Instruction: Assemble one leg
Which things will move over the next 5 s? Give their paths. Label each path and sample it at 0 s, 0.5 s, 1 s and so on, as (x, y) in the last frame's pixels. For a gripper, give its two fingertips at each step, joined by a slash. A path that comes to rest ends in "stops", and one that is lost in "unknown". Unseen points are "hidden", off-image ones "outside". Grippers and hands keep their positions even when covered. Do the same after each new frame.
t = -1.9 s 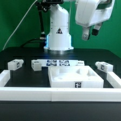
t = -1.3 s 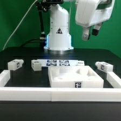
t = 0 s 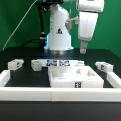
white square tabletop: (74, 78) (74, 78) (74, 78) (74, 78) (74, 78) (74, 78) (72, 78) (71, 78) (73, 79) (84, 81) (90, 82)
gripper: (83, 52)/(83, 49) (82, 57)/(76, 55) (81, 58)/(76, 56) (80, 63)/(77, 59) (72, 68)/(70, 63) (69, 74)/(68, 68) (68, 72)/(68, 70) (68, 71)/(68, 71) (68, 72)/(68, 71) (77, 75)/(77, 75) (84, 75)/(84, 75)

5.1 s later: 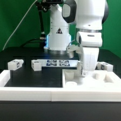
gripper: (84, 75)/(84, 75) (84, 77)/(83, 73) (85, 79)/(83, 72) (87, 73)/(85, 68) (90, 63)/(89, 59) (88, 64)/(95, 61) (100, 63)/(114, 61) (99, 63)/(113, 61) (100, 63)/(113, 62) (99, 66)/(112, 65) (101, 68)/(114, 67)

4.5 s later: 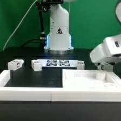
white table leg: (104, 67) (104, 67) (104, 67) (104, 67) (101, 56) (99, 50) (99, 50) (99, 48) (102, 53) (104, 54) (107, 56)
gripper: (99, 66)/(112, 65) (101, 68)/(114, 67) (103, 68)/(110, 68) (104, 68)/(110, 68) (101, 56)/(107, 56) (96, 45)/(102, 46) (98, 50)/(105, 49) (98, 45)/(105, 45) (100, 46)/(107, 46) (99, 46)/(106, 47) (101, 52)/(109, 52)

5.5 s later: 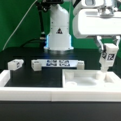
white table leg: (109, 57) (111, 60) (113, 66) (116, 68) (115, 69) (113, 71) (112, 73) stops
gripper: (105, 52)/(113, 51) (107, 53)/(116, 53) (110, 61)/(119, 60) (115, 63)/outside (112, 63)/(120, 62) (110, 65)/(118, 65) (109, 67)/(117, 66) (104, 68)/outside (104, 68)/outside (104, 66)/outside (103, 67)/(120, 64)

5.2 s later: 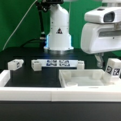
gripper: (103, 67)/(120, 64) (103, 67)/(120, 64) (108, 67)/(116, 66) (108, 66)/(118, 66) (108, 66)/(118, 67) (105, 65)/outside (103, 67)/outside (105, 70)/outside (108, 70)/(120, 68) (111, 70)/(119, 68) (107, 69)/(118, 69)

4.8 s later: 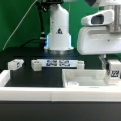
gripper: (108, 69)/(118, 69) (107, 69)/(118, 70) (108, 68)/(117, 70) (105, 68)/outside (104, 69)/outside (106, 70)/outside (108, 71)/outside (111, 71)/(120, 70) (108, 71)/(118, 71) (108, 69)/(116, 72) (109, 69)/(115, 73)

